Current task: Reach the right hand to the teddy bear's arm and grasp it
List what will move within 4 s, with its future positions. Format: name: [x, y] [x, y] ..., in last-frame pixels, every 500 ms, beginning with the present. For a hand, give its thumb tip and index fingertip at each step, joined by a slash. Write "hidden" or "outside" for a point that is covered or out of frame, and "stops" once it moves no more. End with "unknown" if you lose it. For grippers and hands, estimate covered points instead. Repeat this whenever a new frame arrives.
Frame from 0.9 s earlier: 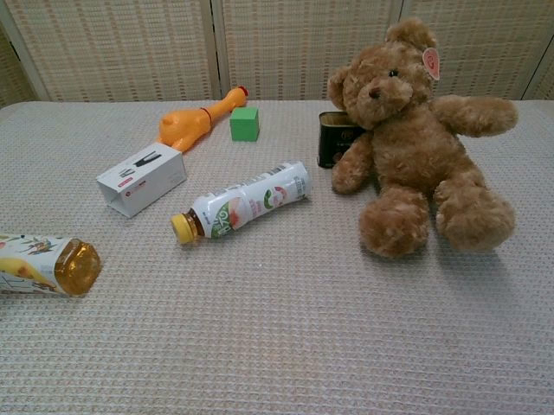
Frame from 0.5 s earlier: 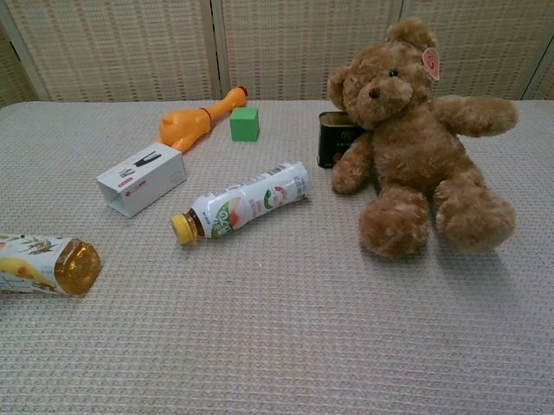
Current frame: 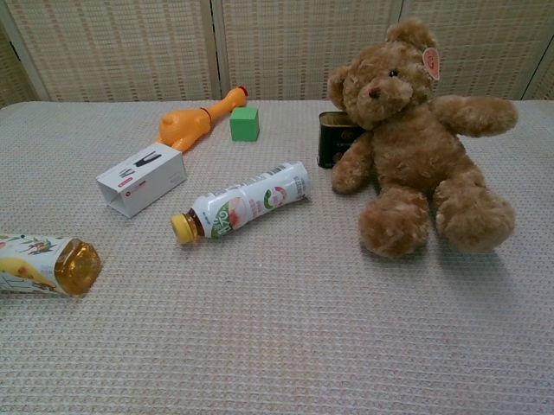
black robot hand: outside [516, 141]/[501, 90] [499, 133]/[491, 94] [495, 129]/[494, 102] [497, 126]/[502, 105] [501, 121]/[505, 101] [502, 122]/[504, 102] [505, 117]/[504, 96] [536, 159]/[526, 95]

